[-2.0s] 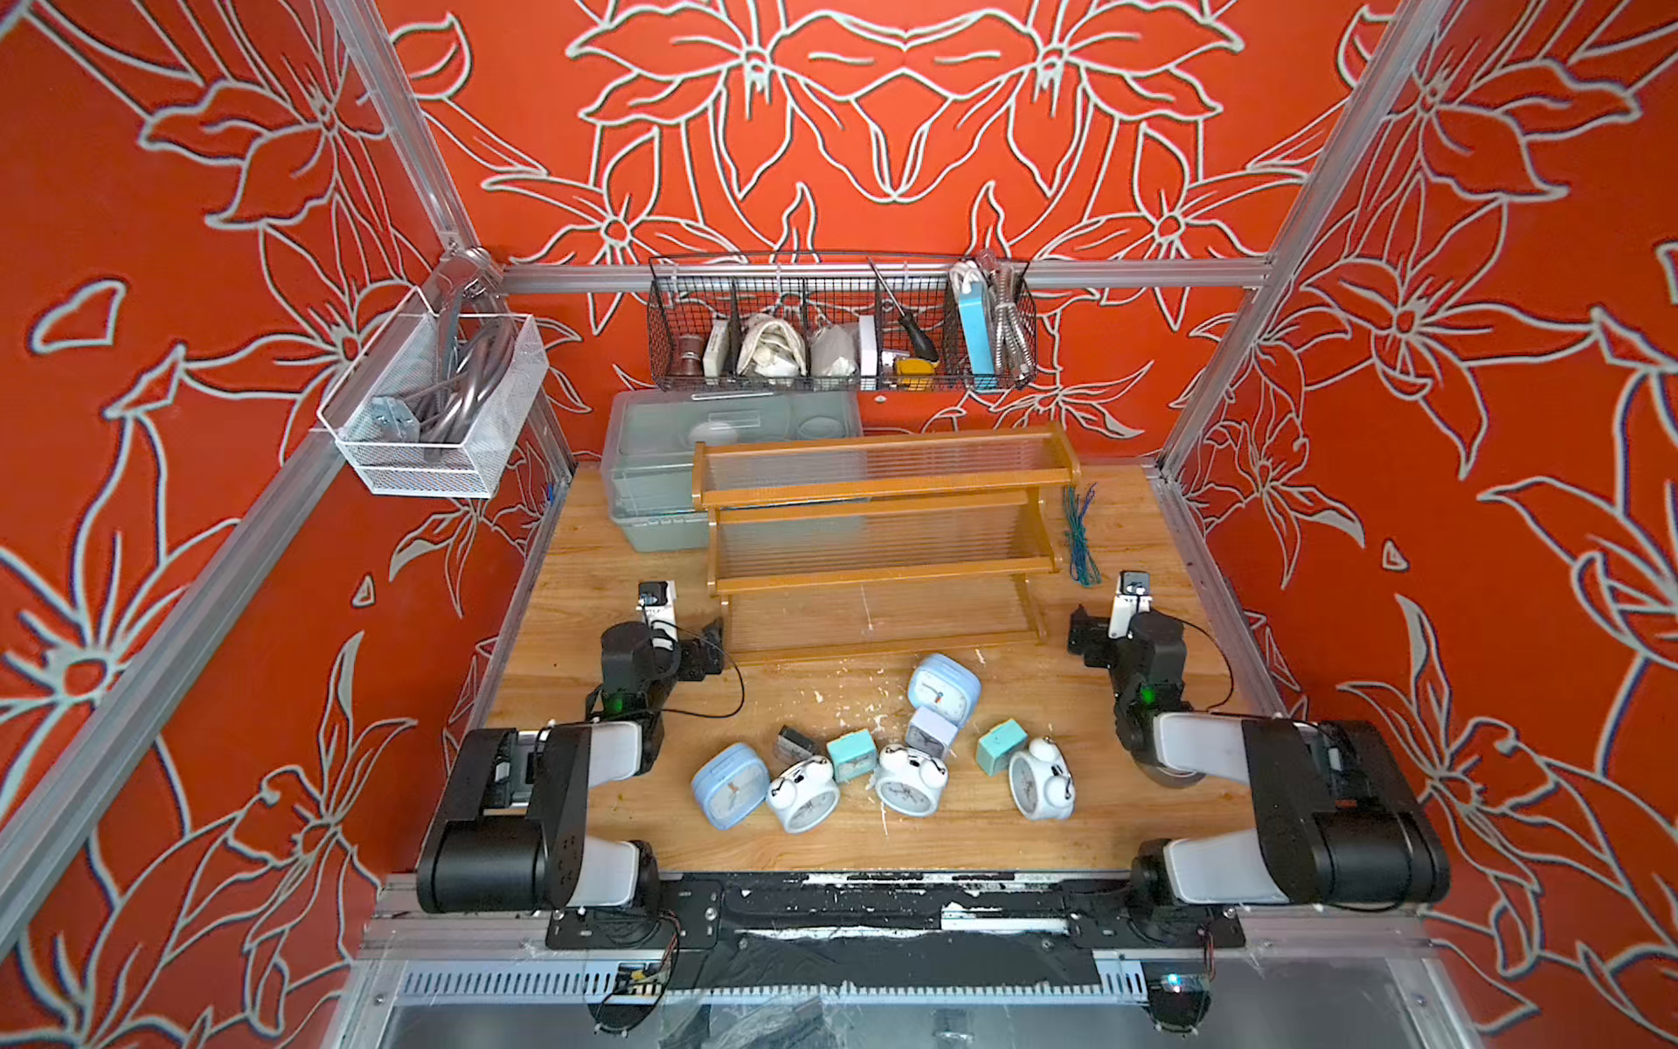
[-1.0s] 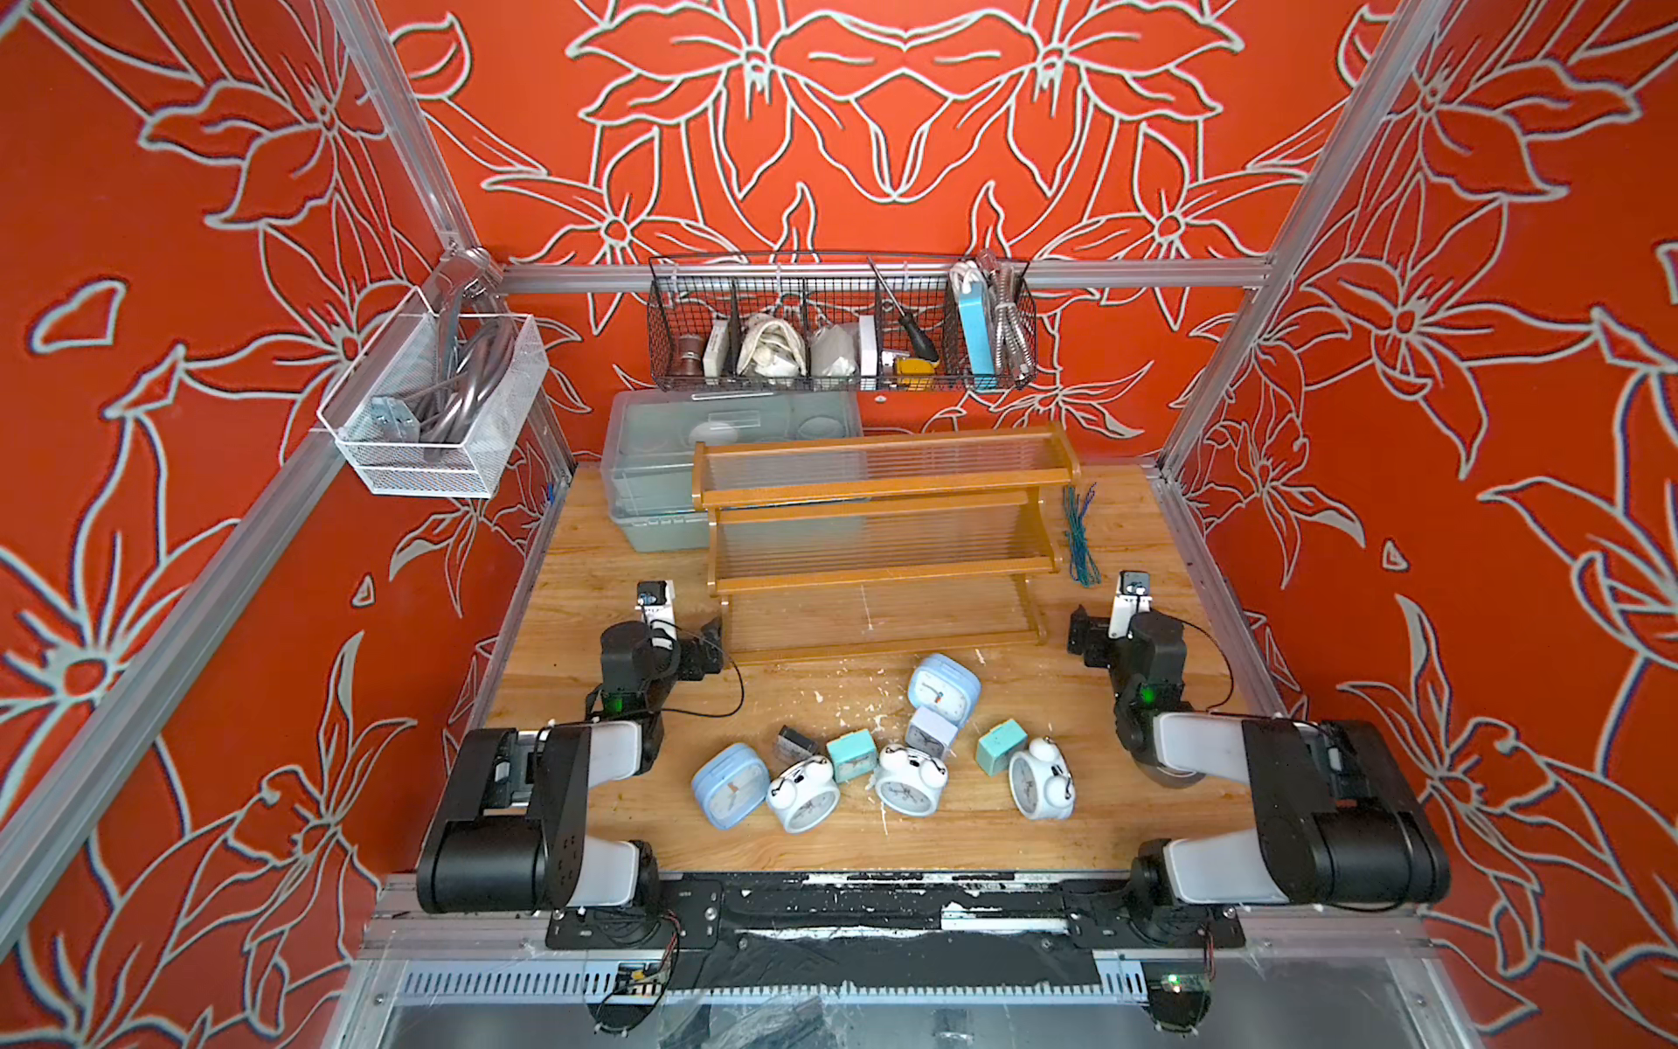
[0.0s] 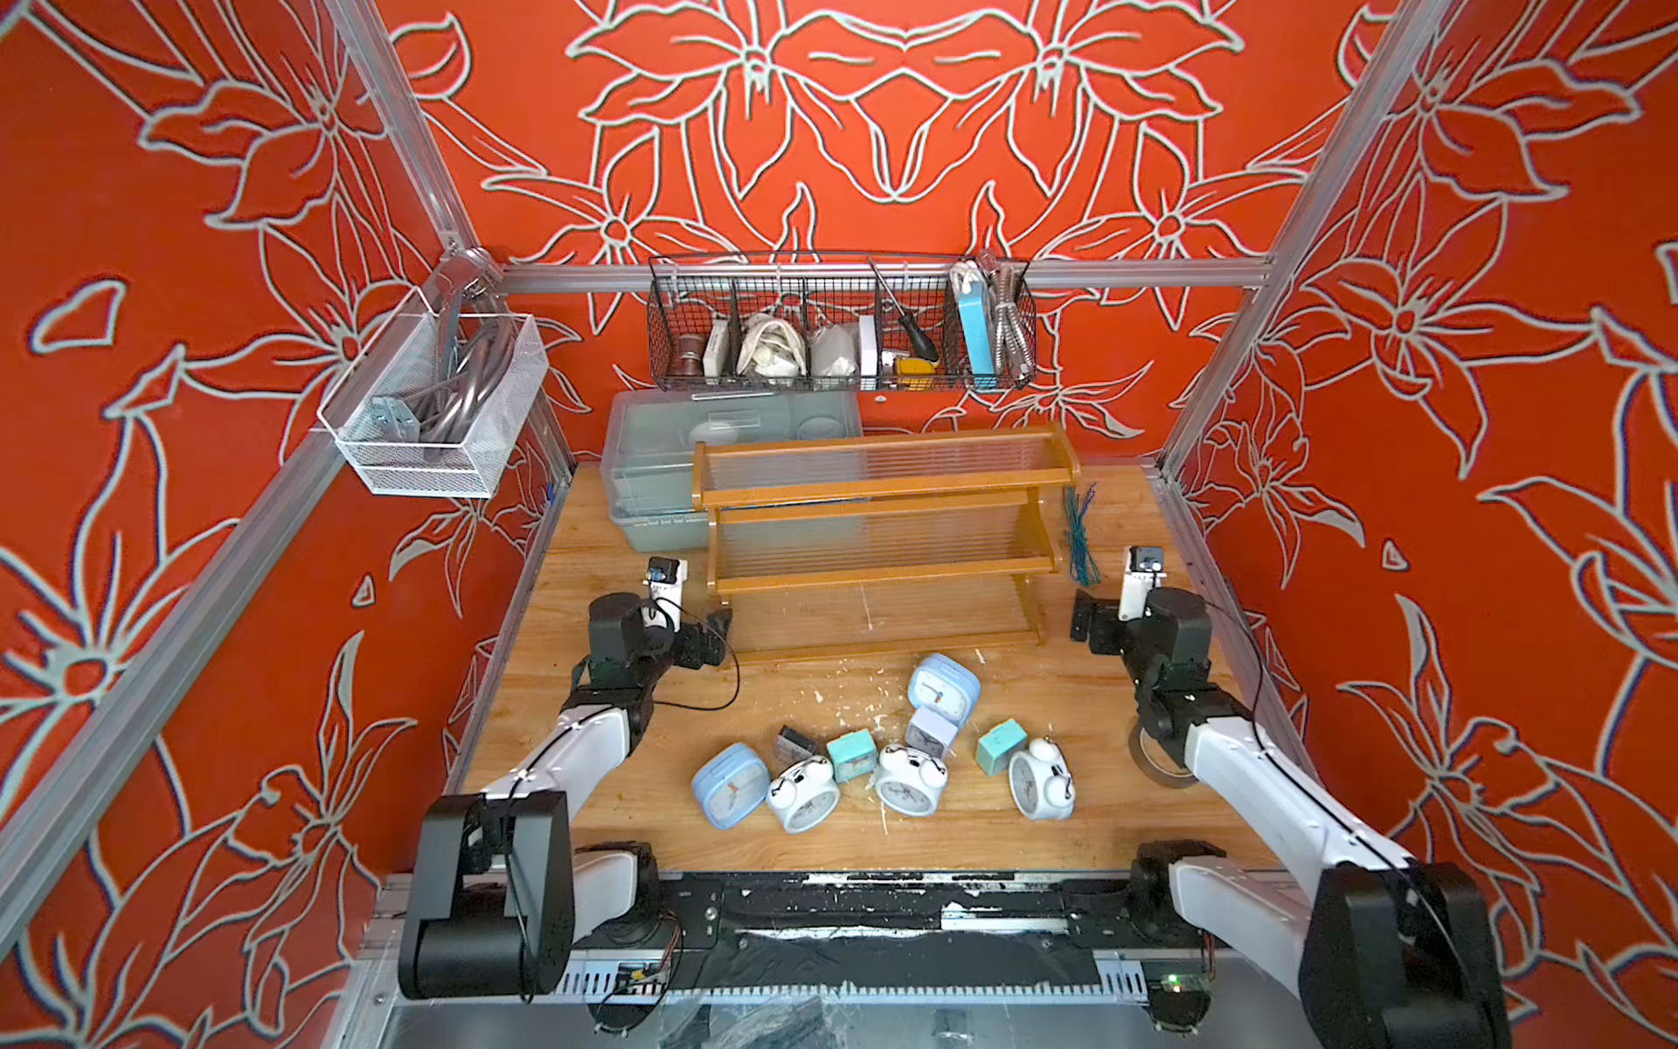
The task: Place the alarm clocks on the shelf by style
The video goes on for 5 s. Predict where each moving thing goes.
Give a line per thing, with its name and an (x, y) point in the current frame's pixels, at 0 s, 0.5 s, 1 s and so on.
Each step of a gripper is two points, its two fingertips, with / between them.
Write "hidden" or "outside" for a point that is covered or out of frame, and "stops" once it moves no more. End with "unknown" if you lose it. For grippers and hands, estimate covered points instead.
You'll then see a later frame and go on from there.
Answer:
mint green cube alarm clock: (852, 755) (852, 755) (852, 755) (852, 755) (852, 755) (852, 755) (853, 740) (851, 684) (836, 672) stops
robot's left gripper: (669, 602)/(728, 613) (700, 617)/(747, 645) (761, 677)/(790, 725) (817, 696)/(839, 752) (841, 707)/(860, 761) (848, 725)/(861, 763) (851, 729)/(859, 753) (844, 654)/(855, 674) stops
robot's right gripper: (1078, 592)/(1149, 594) (1020, 614)/(1084, 599) (985, 644)/(1040, 619) (993, 644)/(1050, 618) (997, 644)/(1054, 619) (997, 646)/(1054, 621) (998, 645)/(1057, 621) (981, 653)/(1035, 626) (920, 674)/(959, 627) (867, 688)/(908, 630) (836, 696)/(875, 638)

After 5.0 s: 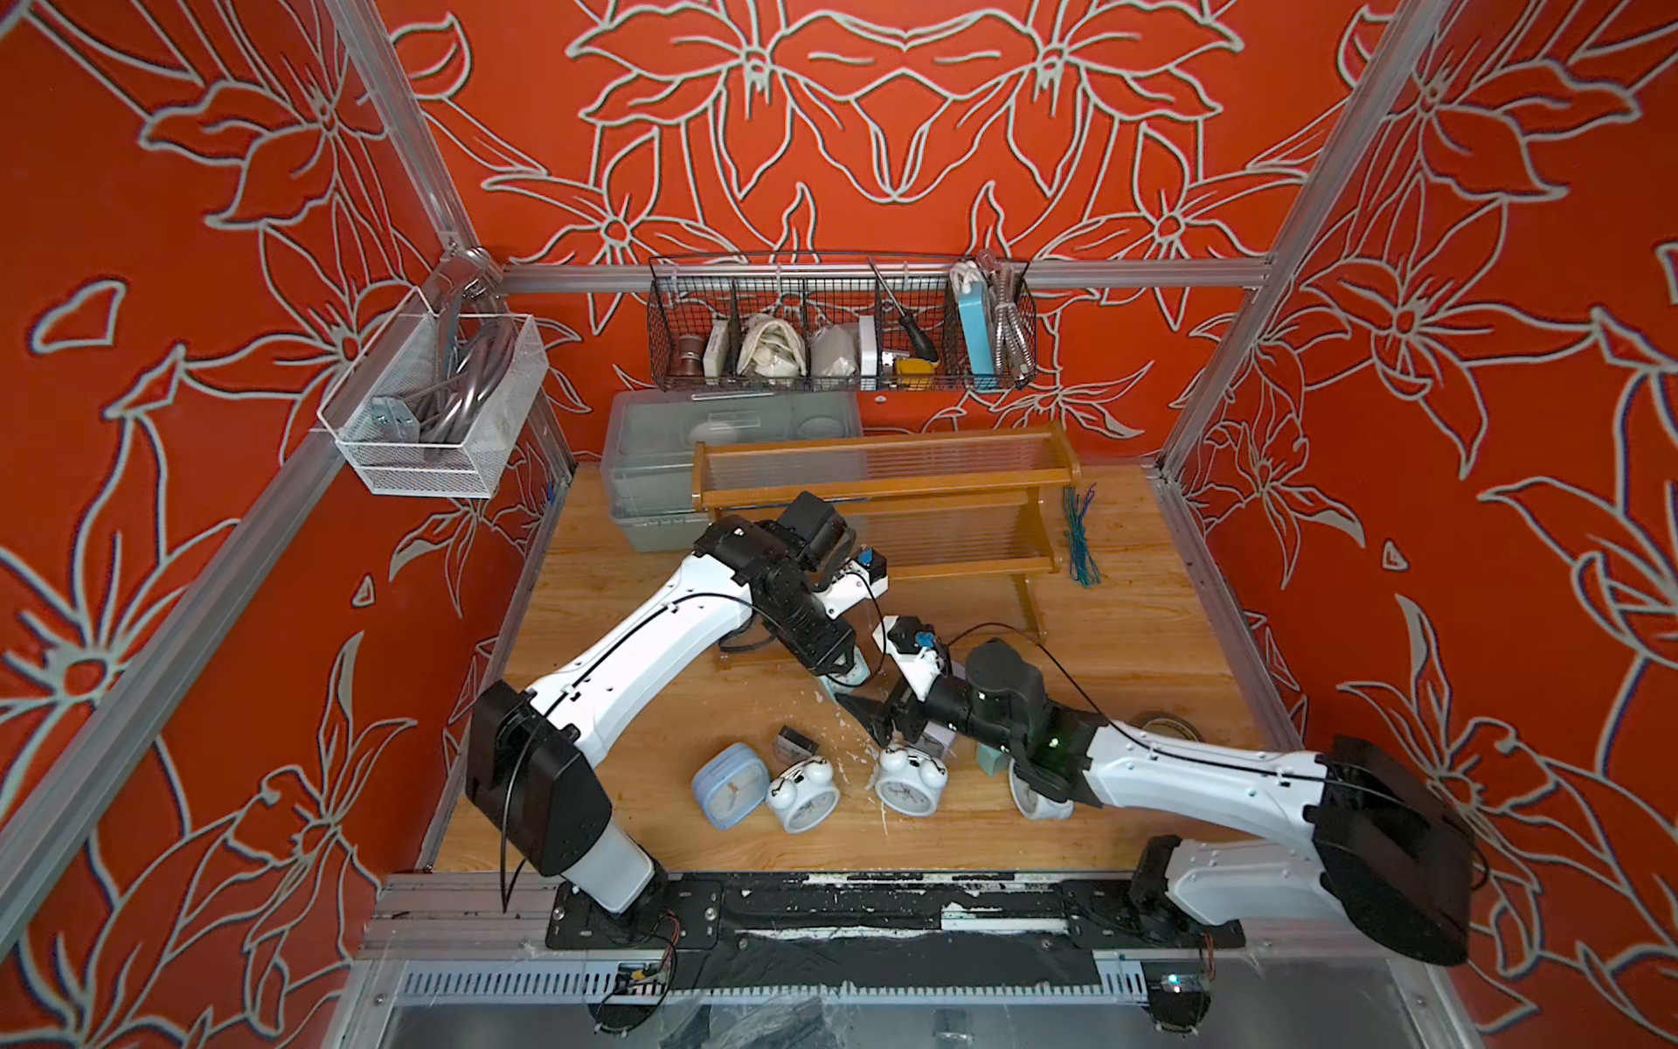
mint green cube alarm clock: (842, 666) (844, 669) (844, 671) hidden hidden (877, 635) stops
robot's left gripper: (832, 651)/(848, 666) (832, 652)/(849, 667) (832, 652)/(849, 667) (831, 650)/(851, 669) (798, 605)/(832, 636) (802, 621)/(830, 657) (839, 618)/(864, 651) (847, 625)/(874, 652) (854, 629)/(869, 645) (845, 632)/(857, 649) (825, 620)/(852, 656)
robot's right gripper: (836, 696)/(875, 638) (820, 690)/(854, 638) (815, 680)/(849, 631) (815, 675)/(843, 635) (830, 667)/(861, 632) (875, 592)/(913, 585) (880, 588)/(915, 597) (869, 595)/(903, 604) stops

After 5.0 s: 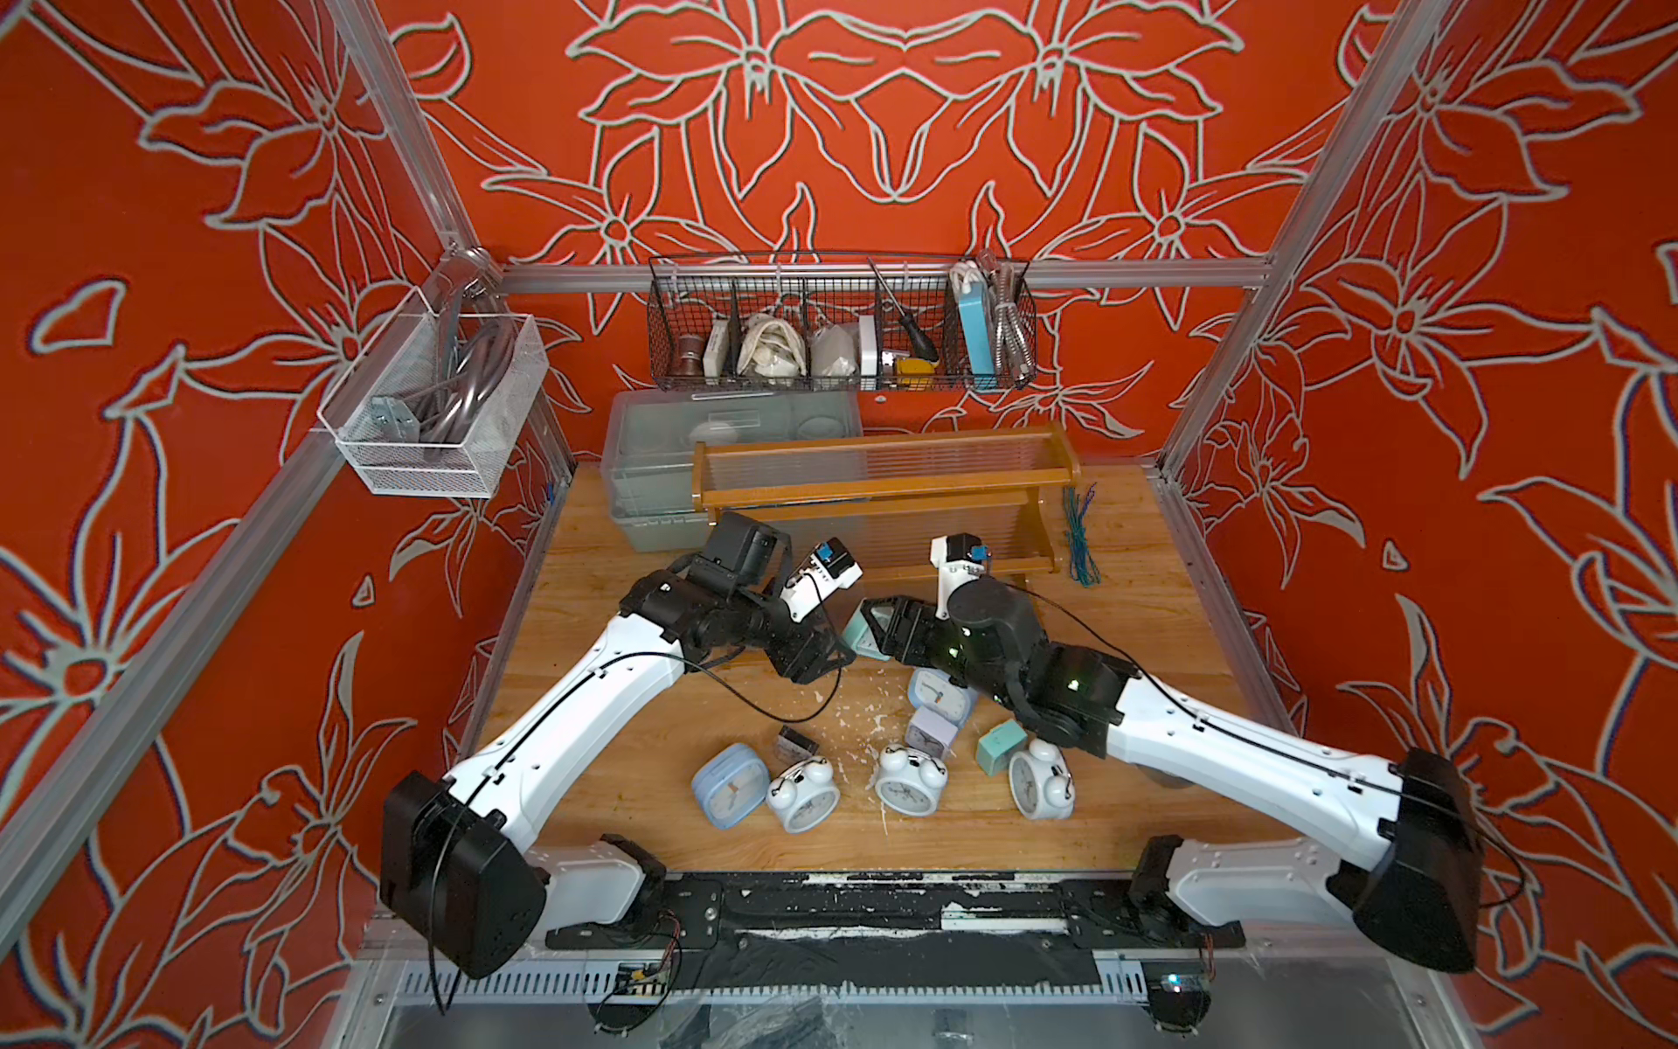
mint green cube alarm clock: (865, 632) (851, 641) (822, 635) (797, 621) stops
robot's left gripper: (825, 620)/(852, 656) (744, 597)/(778, 621) (702, 594)/(742, 602) (674, 594)/(713, 593) (673, 595)/(711, 593) (669, 593)/(708, 591) (667, 593)/(706, 592) (674, 599)/(711, 597) (690, 601)/(726, 602) (708, 607)/(743, 612) (709, 608)/(745, 612)
robot's right gripper: (865, 604)/(901, 611) (832, 626)/(873, 616) (800, 628)/(840, 615) (774, 610)/(815, 598) (777, 610)/(817, 601) (782, 609)/(822, 600) (777, 601)/(838, 588) (819, 619)/(885, 601) (889, 678)/(949, 654) (918, 715)/(954, 696) (919, 737)/(945, 715)

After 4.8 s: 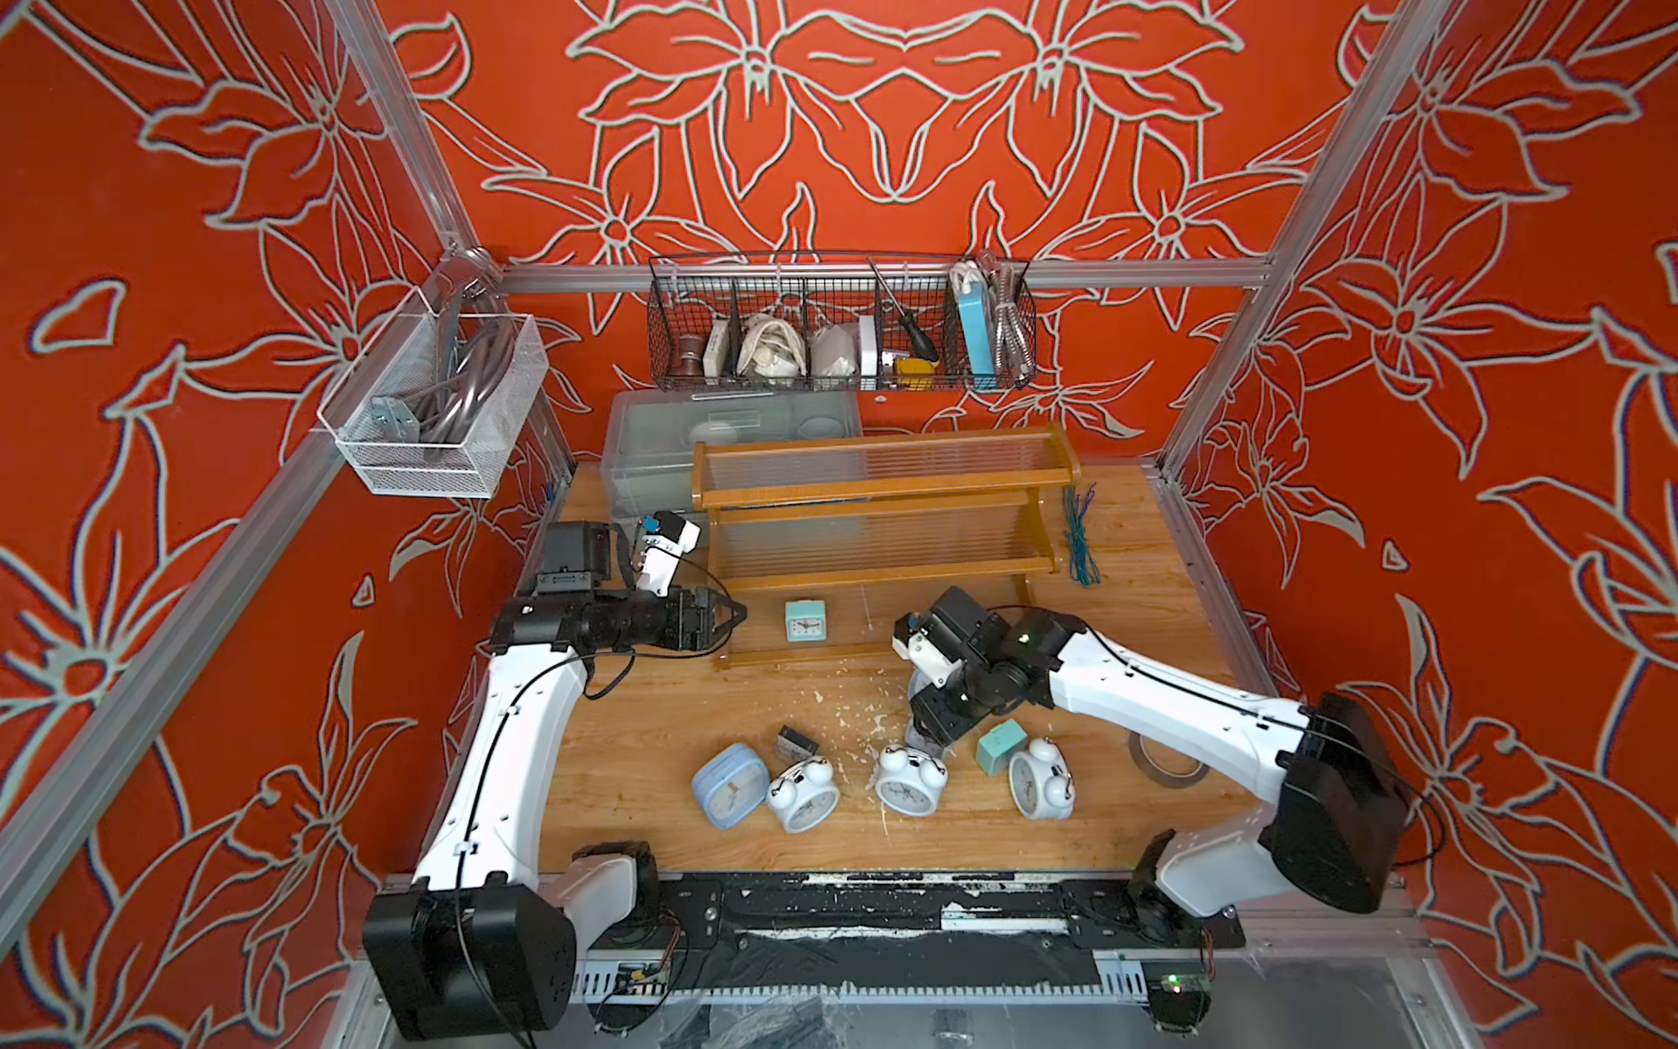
lavender cube alarm clock: (931, 732) (931, 732) (931, 732) (921, 707) (903, 703) (882, 719) (876, 719) (871, 703) (861, 666) (857, 640) (857, 641)
robot's left gripper: (709, 608)/(744, 612) (709, 608)/(745, 612) (709, 608)/(745, 612) (741, 609)/(773, 624) (814, 652)/(826, 688) (854, 703)/(853, 745) (855, 716)/(855, 742) (853, 712)/(855, 733) (839, 666)/(848, 685) (833, 643)/(845, 662) (834, 647)/(845, 666)
robot's right gripper: (918, 727)/(946, 705) (920, 742)/(944, 720) (923, 738)/(939, 724) (929, 705)/(945, 688) (910, 715)/(920, 696) (894, 725)/(897, 704) (885, 724)/(889, 704) (882, 723)/(892, 690) (882, 644)/(921, 635) (871, 610)/(910, 637) (852, 622)/(886, 646)

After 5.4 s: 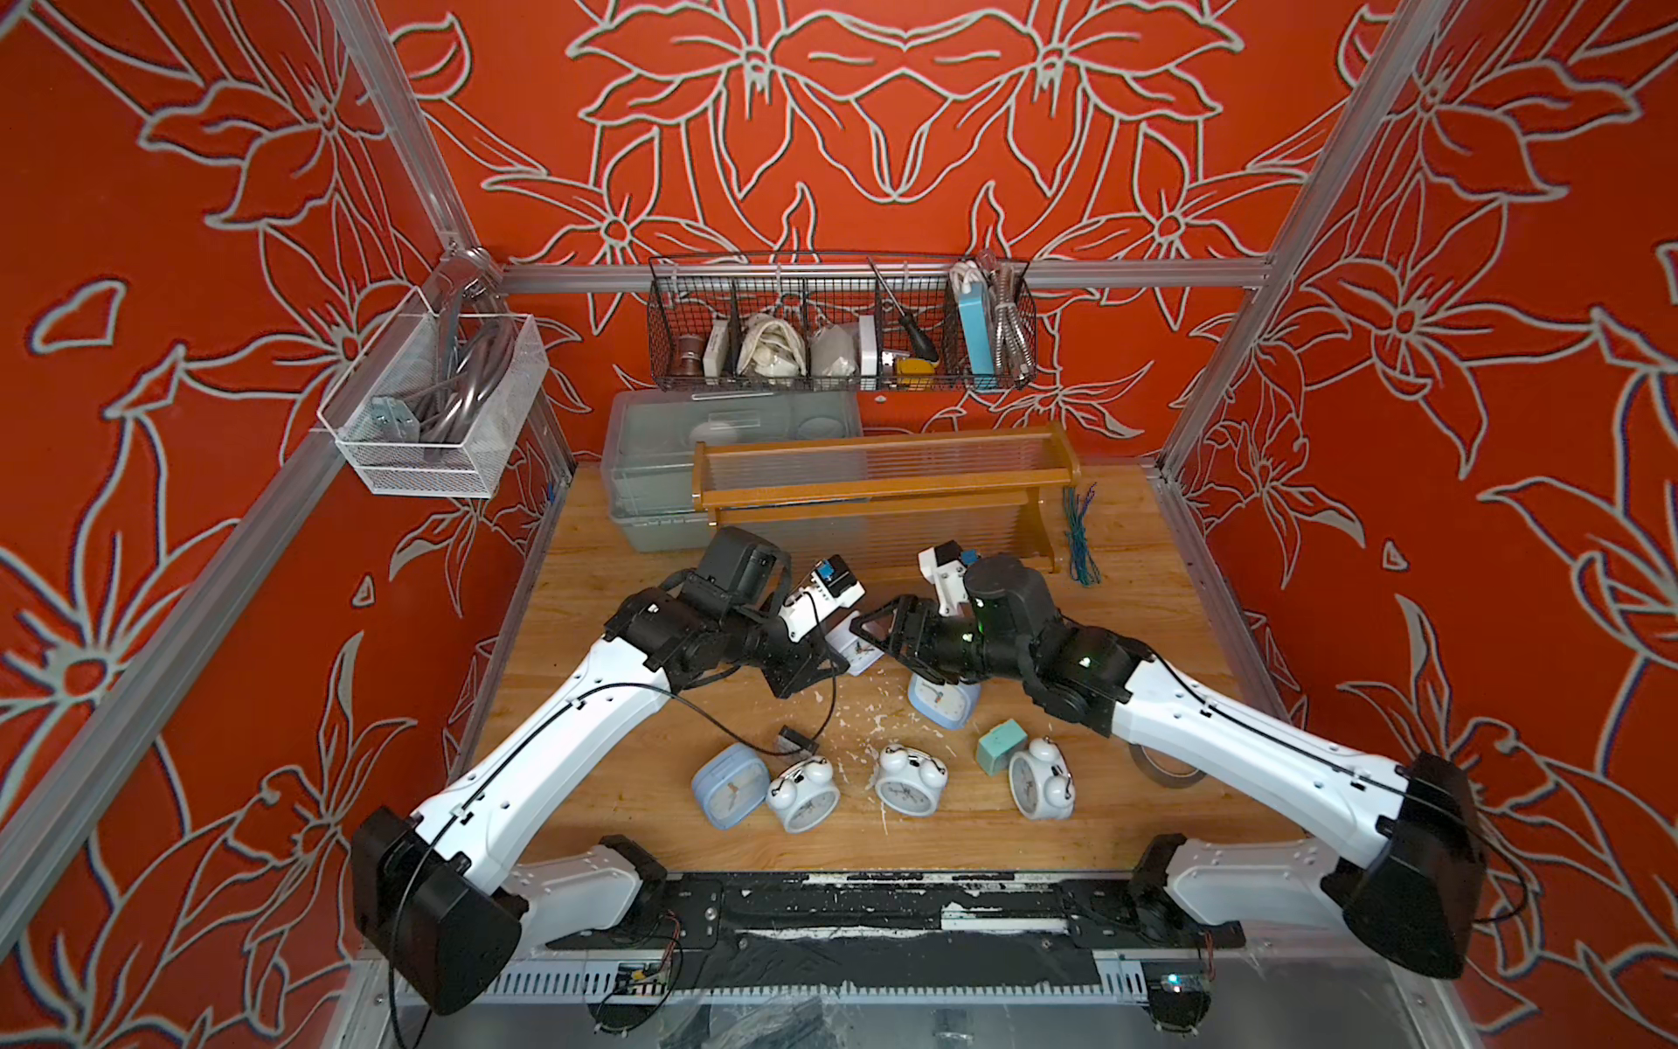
robot's left gripper: (834, 647)/(845, 666) (828, 644)/(849, 677) (806, 643)/(832, 679) (782, 632)/(811, 658) stops
robot's right gripper: (851, 626)/(879, 645) (854, 628)/(880, 644) (875, 629)/(910, 631) (870, 634)/(909, 631) (854, 633)/(895, 629) (844, 622)/(885, 618) (846, 616)/(886, 613) (850, 605)/(889, 604) (847, 603)/(889, 603) (844, 605)/(896, 602) (853, 613)/(904, 609)

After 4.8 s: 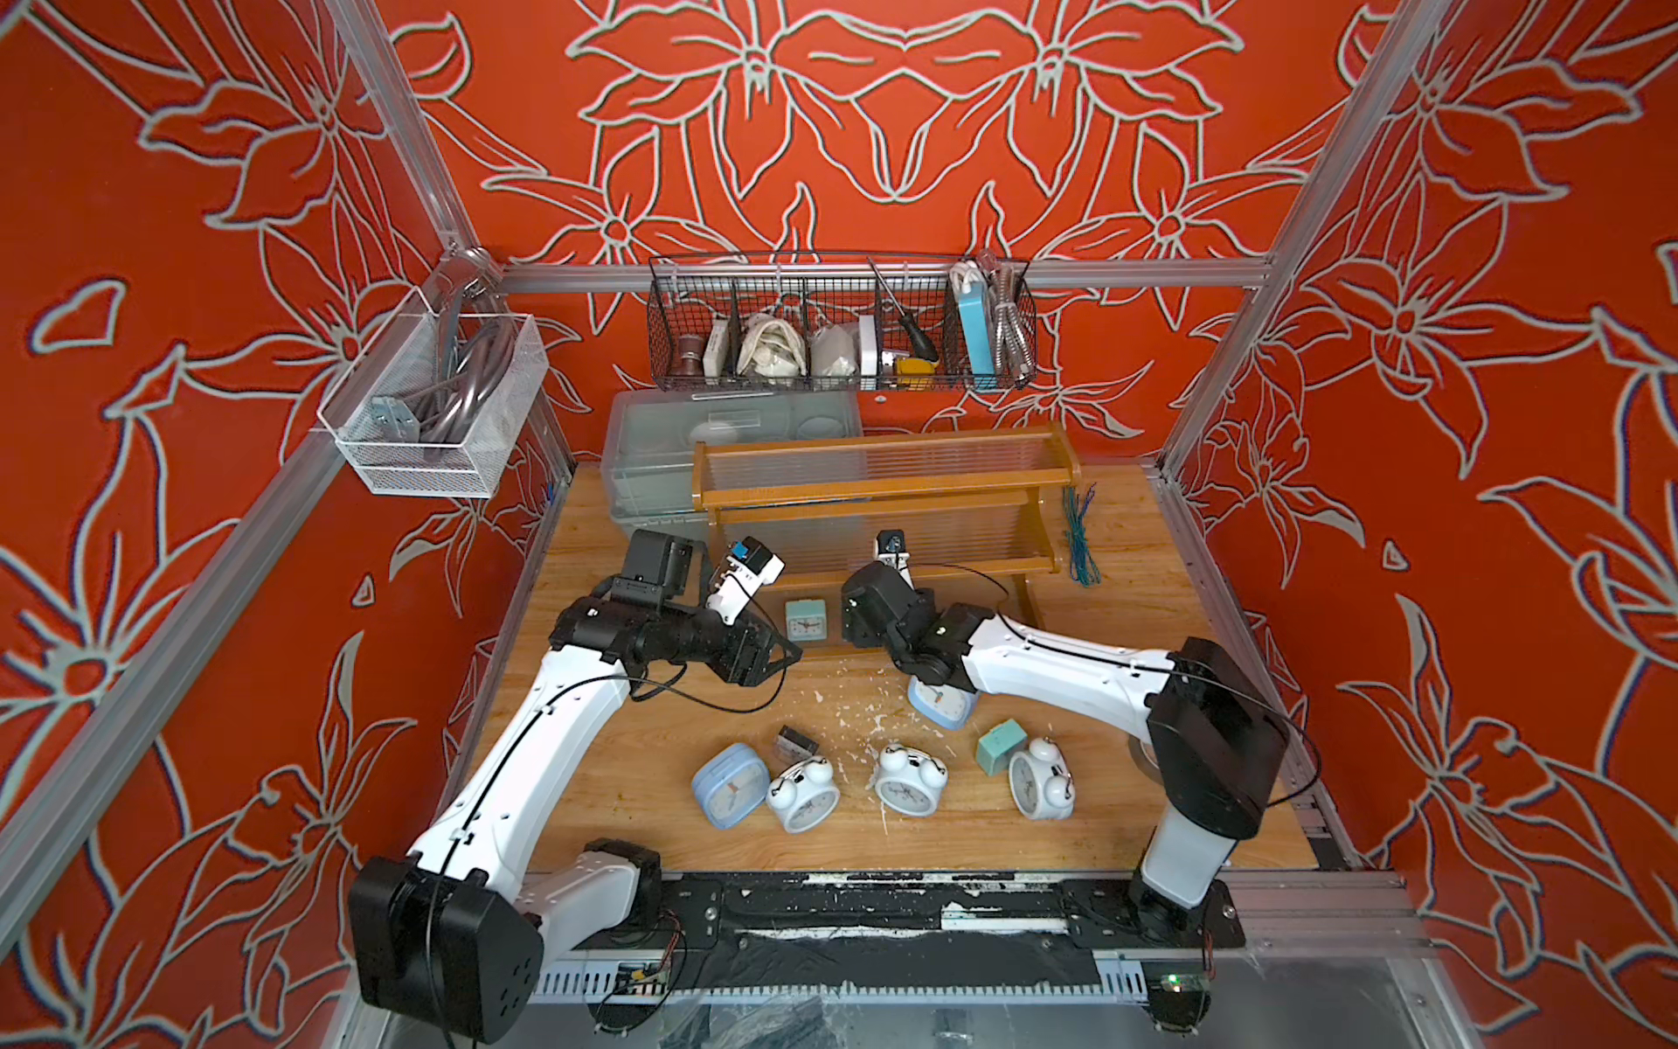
robot's right gripper: (850, 601)/(903, 598) (854, 618)/(904, 613) (881, 634)/(929, 634) (919, 641)/(947, 658) (944, 618)/(957, 641) (903, 607)/(912, 630) (879, 586)/(888, 610) (877, 587)/(886, 609) (881, 597)/(887, 612) (884, 605)/(888, 616) (891, 612)/(896, 623)

